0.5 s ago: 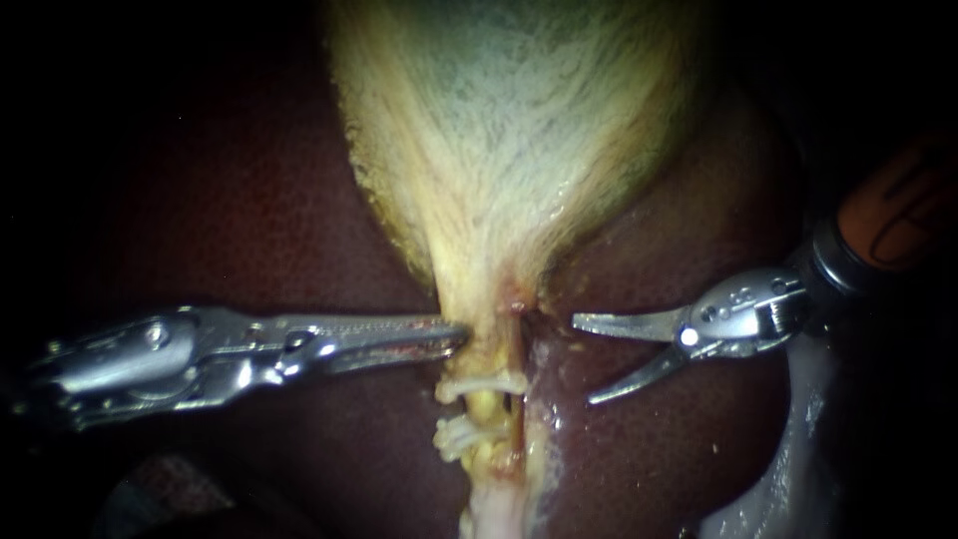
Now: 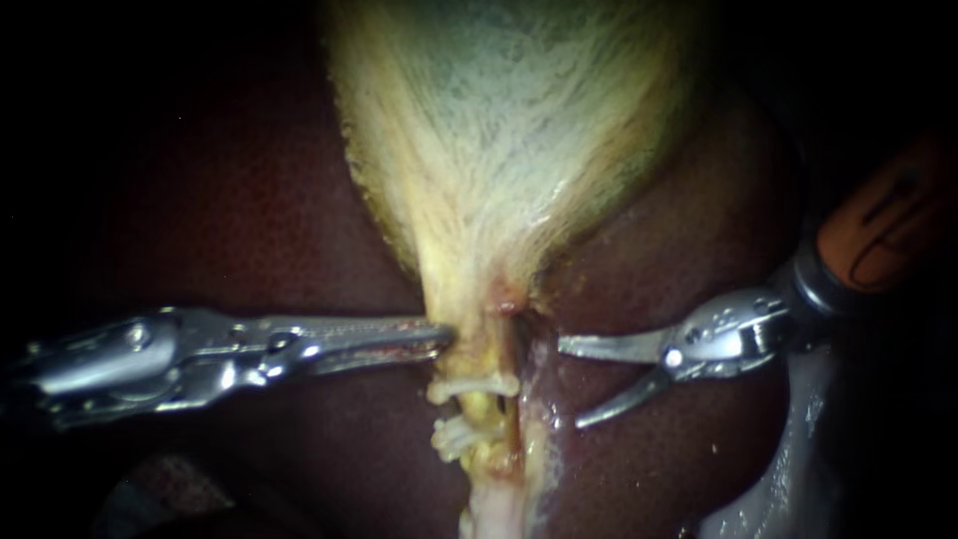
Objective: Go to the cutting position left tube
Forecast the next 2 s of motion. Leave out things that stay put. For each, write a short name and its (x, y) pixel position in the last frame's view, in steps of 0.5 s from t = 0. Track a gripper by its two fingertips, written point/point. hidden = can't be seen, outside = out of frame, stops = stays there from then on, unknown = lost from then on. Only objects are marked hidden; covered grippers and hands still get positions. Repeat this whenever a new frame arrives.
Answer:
yellowish tube with white clips: (473, 392) (464, 393) (454, 394) (445, 395) (441, 397)
left gripper: (455, 334)/(445, 344) (442, 334)/(432, 345) (429, 335)/(419, 346) (416, 335)/(406, 347) (420, 335)/(409, 348)
right gripper: (558, 344)/(576, 424) (526, 363)/(533, 439) (493, 382)/(490, 454) (461, 401)/(448, 469) (433, 408)/(409, 474)

